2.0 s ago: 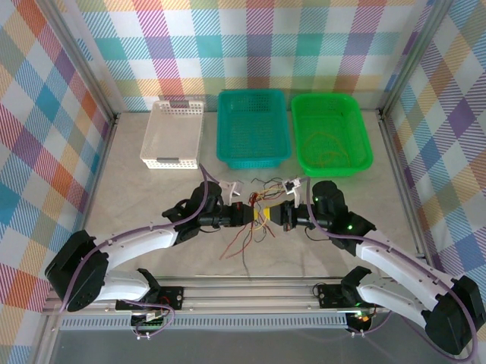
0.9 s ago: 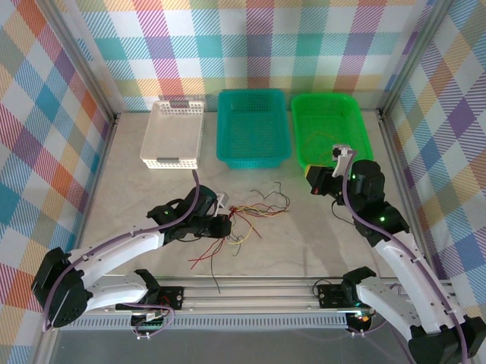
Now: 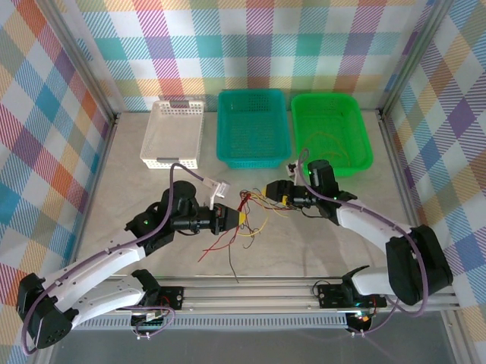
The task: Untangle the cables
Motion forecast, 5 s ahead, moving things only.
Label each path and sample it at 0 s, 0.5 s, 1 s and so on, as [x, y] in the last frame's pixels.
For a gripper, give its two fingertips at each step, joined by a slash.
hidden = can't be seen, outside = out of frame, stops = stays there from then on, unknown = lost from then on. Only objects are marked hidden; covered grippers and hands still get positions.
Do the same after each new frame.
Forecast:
yellow cable: [262, 212] [260, 213] [263, 207] [265, 201] [273, 196] [281, 191] [308, 191] [314, 189] [321, 185] [327, 180] [329, 172]
red and black cable bundle: [244, 218] [243, 218] [242, 216] [242, 215] [240, 212] [232, 211] [214, 213] [205, 208] [187, 208] [171, 211] [192, 210]
robot's left gripper: [244, 217]/[245, 217] [248, 218]/[248, 218] [242, 213]/[242, 213] [239, 212]/[240, 213] [220, 220]/[220, 220] [204, 214]/[204, 214] [185, 209]/[186, 209] [176, 206]/[177, 206] [150, 204]/[151, 204] [167, 205]/[167, 205] [193, 202]/[194, 202]
robot's right gripper: [263, 192]/[271, 196] [255, 190]/[261, 196] [255, 207]/[259, 210] [262, 210]/[262, 210] [302, 192]/[302, 193] [326, 192]/[326, 192] [358, 191]/[358, 191] [361, 191]/[361, 191] [364, 193]/[364, 194] [358, 184]/[359, 184] [364, 173]/[364, 173]

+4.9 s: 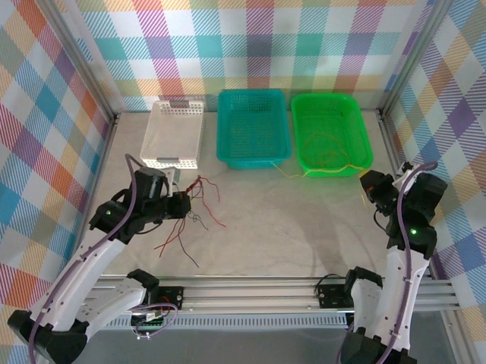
yellow cable: [329, 171] [332, 179] [348, 156] [344, 151] [340, 150] [326, 142] [316, 134] [312, 129] [311, 127] [311, 126] [330, 140]
red and black cable bundle: [190, 211] [201, 209] [201, 209] [201, 209] [202, 209] [203, 209] stops
robot's left gripper: [188, 202]/[189, 202] [201, 200]/[202, 200] [201, 202]/[202, 202] [202, 203]/[202, 203] [202, 203]/[203, 203] [203, 204]/[203, 204] [204, 205]/[205, 205] stops
robot's right gripper: [363, 173]/[363, 174] [370, 177]/[370, 177] [400, 167]/[401, 168] [400, 153]/[400, 153] [382, 142]/[382, 143] [349, 138]/[349, 138] [329, 137]/[330, 137] [322, 138]/[323, 138] [320, 142]/[320, 142] [330, 127]/[330, 127] [339, 134]/[340, 134]

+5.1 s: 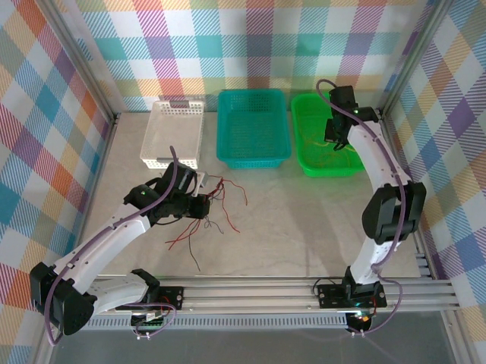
yellow cable: [334, 144] [320, 142] [315, 142] [311, 135] [305, 130] stops
red and black cable bundle: [207, 209] [210, 211] [210, 211] [210, 211] [211, 211] [217, 213] [227, 216] [235, 218] stops
robot's left gripper: [207, 207]/[207, 207] [208, 208]/[208, 208] [208, 209]/[209, 209] [208, 209]/[209, 209] [208, 209]/[209, 209] [216, 211]/[216, 211] [232, 214]/[232, 214] [232, 215]/[232, 215] [235, 210]/[235, 210] stops
robot's right gripper: [341, 136]/[342, 136] [327, 132]/[327, 132] [309, 138]/[310, 138] [312, 150]/[313, 150] [310, 130]/[326, 129] [271, 155]/[286, 158] [241, 210]/[249, 207] [234, 210]/[241, 206] [236, 208]/[244, 203] [235, 207]/[241, 203] [233, 206]/[236, 205]

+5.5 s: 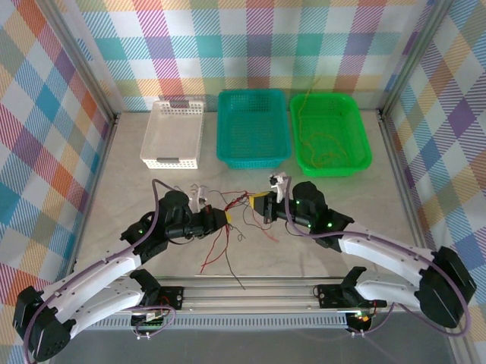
red and black cable bundle: [234, 220] [229, 217] [224, 215] [225, 215] [235, 215] [238, 216] [237, 218] [243, 215] [249, 212] [255, 213] [258, 218]
robot's left gripper: [230, 219]/[230, 219] [221, 226]/[221, 226] [195, 220]/[196, 220] [199, 218]/[200, 218] [216, 213]/[228, 209] [202, 214]/[218, 208] [183, 228]/[201, 222] [185, 236]/[202, 230] [195, 240]/[211, 234] [209, 225]/[222, 218] [222, 214]/[234, 209]
robot's right gripper: [251, 198]/[252, 197] [304, 181]/[305, 181] [346, 175]/[346, 175] [322, 172]/[326, 172] [257, 205]/[265, 202] [233, 218]/[240, 215] [218, 231]/[227, 227] [225, 232]/[231, 229] [231, 204]/[231, 204] [243, 187]/[243, 186] [246, 183]/[246, 182]

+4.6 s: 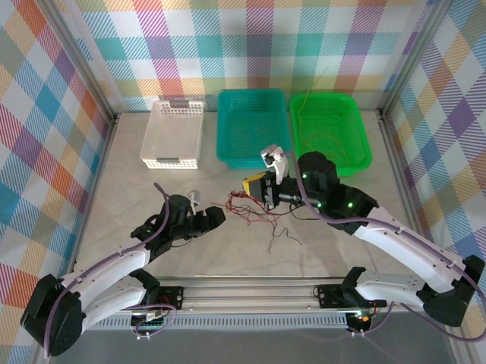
robot's left gripper: [212, 222]/[224, 216] [224, 213]/[236, 208] [236, 207]/[247, 204] [249, 210]/[260, 211] [253, 207]/[267, 211] [246, 204]/[263, 210] [254, 206]/[254, 206] [250, 209]/[250, 209] [248, 211]/[248, 211] stops
robot's right gripper: [244, 184]/[244, 183] [246, 184]/[246, 183] [242, 186]/[242, 185] [250, 172]/[250, 172] [248, 174]/[248, 174] [249, 174]/[249, 174] [256, 171]/[257, 171] [261, 174]/[264, 175] [259, 202]/[270, 202] [244, 199]/[255, 194] [246, 194]/[246, 194]

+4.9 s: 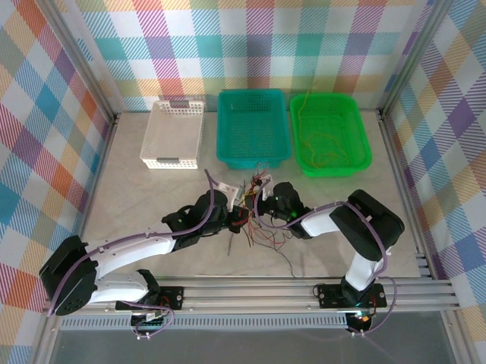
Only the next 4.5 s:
red and black cable bundle: [259, 212] [258, 200] [257, 193] [259, 197] [246, 209] [245, 216] [244, 218] [243, 220] [242, 218] [238, 222]
robot's left gripper: [248, 212]/[248, 212] [226, 209]/[237, 213] [233, 212]/[247, 215] [245, 211]/[245, 211] [233, 215]/[234, 215] [236, 222]/[236, 222] [236, 226]/[236, 226] [232, 230]/[232, 230] [227, 223]/[228, 223] [217, 226]/[217, 226]
robot's right gripper: [244, 195]/[245, 195] [244, 186]/[244, 185] [238, 196]/[238, 196] [236, 195]/[236, 195] [243, 193]/[246, 194] [236, 202]/[240, 203] [231, 195]/[235, 196] [229, 204]/[230, 204] [240, 201]/[240, 201] [269, 185]/[270, 185]

